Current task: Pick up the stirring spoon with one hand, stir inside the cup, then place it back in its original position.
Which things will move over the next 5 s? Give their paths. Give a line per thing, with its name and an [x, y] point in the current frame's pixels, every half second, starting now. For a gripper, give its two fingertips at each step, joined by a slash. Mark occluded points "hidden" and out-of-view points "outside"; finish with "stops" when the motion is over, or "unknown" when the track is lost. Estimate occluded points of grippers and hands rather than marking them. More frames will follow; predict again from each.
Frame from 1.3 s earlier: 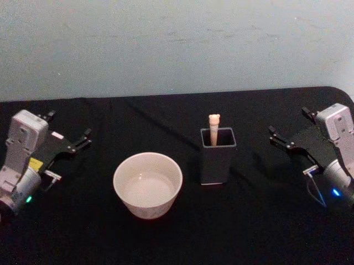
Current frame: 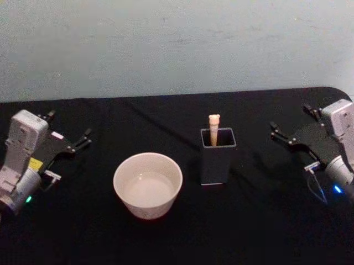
robot's right gripper: [275, 123]/[307, 107] [272, 97]/[305, 83] [244, 101]/[275, 84] [222, 124]/[250, 104] [209, 132]/[235, 111] [203, 131]/[229, 111] [201, 129]/[228, 110] [202, 127]/[228, 108] [202, 126]/[228, 108] [202, 126]/[226, 109] [208, 121]/[221, 112]

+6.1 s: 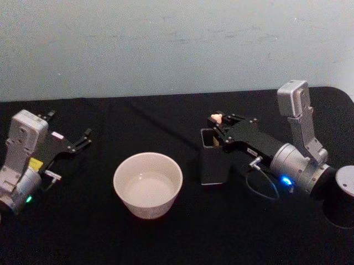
metal spoon with cream bear handle: [216, 146] [220, 138] [217, 122] [214, 106] [211, 89] [186, 109] [168, 130] [160, 148] [156, 160] [149, 168] [141, 173]
robot's right gripper: [213, 119]/[219, 115] [218, 109]/[224, 105] [224, 91]/[230, 86] [225, 70]/[232, 66] [215, 54]/[222, 50] [186, 75]/[192, 70] [163, 97]/[169, 91] [154, 119]/[159, 112] [147, 133]/[152, 126] [139, 141]/[144, 134] [129, 147]/[134, 140]

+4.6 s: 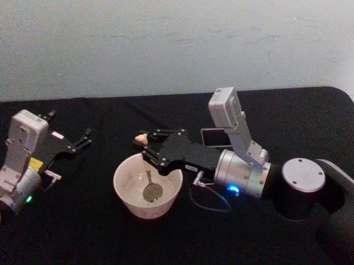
metal spoon with cream bear handle: [148, 169] [139, 174] [145, 167] [152, 160] [152, 167] [152, 174] [139, 170] [143, 160] [155, 159] [152, 164] [140, 168]
robot's right gripper: [137, 141]/[142, 135] [127, 147]/[132, 140] [126, 140]/[131, 134] [142, 132]/[147, 126] [154, 135]/[159, 129] [145, 146]/[149, 140] [127, 147]/[132, 140] [134, 129]/[139, 123] [149, 129]/[154, 123] [150, 140]/[154, 134] [132, 143]/[136, 136]

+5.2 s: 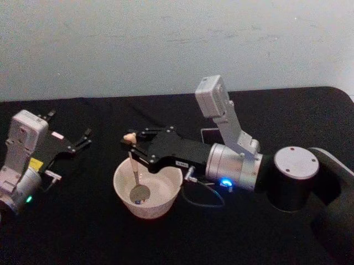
metal spoon with cream bear handle: [136, 169] [146, 157] [149, 162] [150, 171] [153, 170] [156, 161] [159, 153] [158, 144] [158, 118] [176, 99] [199, 93]
robot's right gripper: [126, 140]/[130, 134] [136, 126]/[141, 121] [152, 128]/[157, 123] [151, 142]/[155, 136] [134, 146]/[139, 140] [136, 129]/[141, 123] [152, 127]/[157, 121] [152, 115]/[157, 109] [155, 85]/[161, 79] [175, 62]/[182, 56] [205, 58]/[212, 53]

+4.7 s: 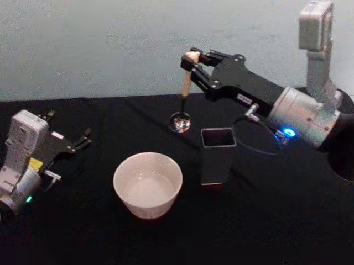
metal spoon with cream bear handle: [185, 93] [208, 93] [217, 99] [223, 108] [222, 124] [224, 134] [227, 138] [226, 141] [224, 143] stops
robot's right gripper: [188, 59]/[195, 53] [213, 59]/[220, 54] [225, 63]/[231, 58] [225, 74]/[231, 69] [223, 95]/[228, 90] [225, 105]/[230, 102] [230, 107]/[236, 104] [229, 111]/[235, 108] [226, 113]/[232, 110] stops

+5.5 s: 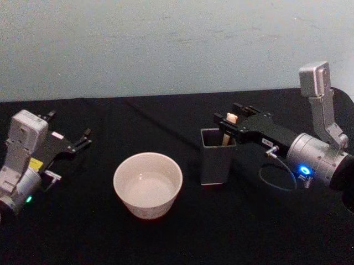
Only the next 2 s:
robot's right gripper: [219, 116]/[236, 107] [217, 112]/[244, 97] [254, 81]/[289, 71] [270, 121]/[305, 112] [271, 124]/[305, 115]

